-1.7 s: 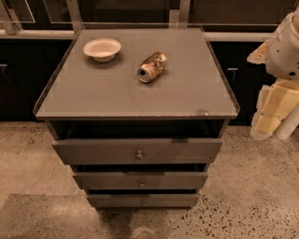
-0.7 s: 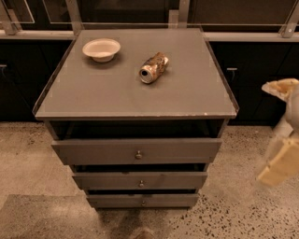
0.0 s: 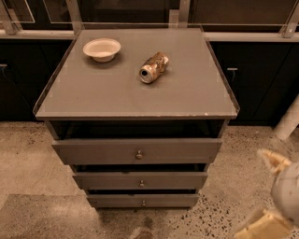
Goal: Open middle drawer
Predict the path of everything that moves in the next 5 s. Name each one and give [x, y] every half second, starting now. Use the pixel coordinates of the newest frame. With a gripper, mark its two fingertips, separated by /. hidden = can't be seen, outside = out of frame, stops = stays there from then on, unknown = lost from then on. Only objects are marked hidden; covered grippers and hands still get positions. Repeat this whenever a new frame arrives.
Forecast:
robot gripper: [258, 152]/[231, 237] [257, 164]/[238, 237] [243, 165]/[227, 232] [223, 161]/[207, 223] [202, 157]/[187, 213] [205, 161]/[188, 216] [203, 166]/[183, 216] [198, 170]/[176, 216] [193, 173]/[173, 218] [190, 171]/[168, 214] [187, 170]/[163, 209]

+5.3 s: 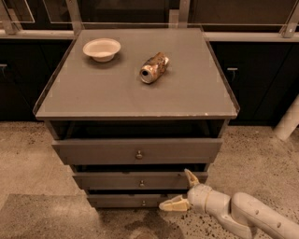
gray drawer with metal knob: [141, 176] [141, 176] [141, 176] [141, 176] [141, 176] [141, 176] [141, 176] [140, 180] [140, 185] [139, 188] [139, 189]
robot gripper: [185, 169]/[160, 206] [187, 166]/[162, 201] [189, 163]/[165, 195] [190, 162]/[166, 192] [186, 163]/[164, 194] [185, 163]/[164, 195] [185, 163]/[164, 196] [183, 168]/[169, 209] [182, 180]/[176, 226] [183, 186]/[181, 234] [185, 190]/[185, 237]

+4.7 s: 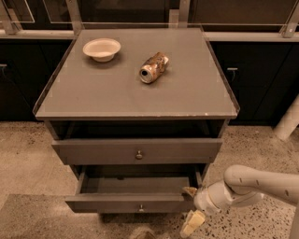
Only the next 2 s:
robot gripper: [183, 188]/[182, 236] [186, 191]/[186, 237] [188, 192]/[189, 237] [191, 194]/[191, 237] [193, 199]/[195, 237]

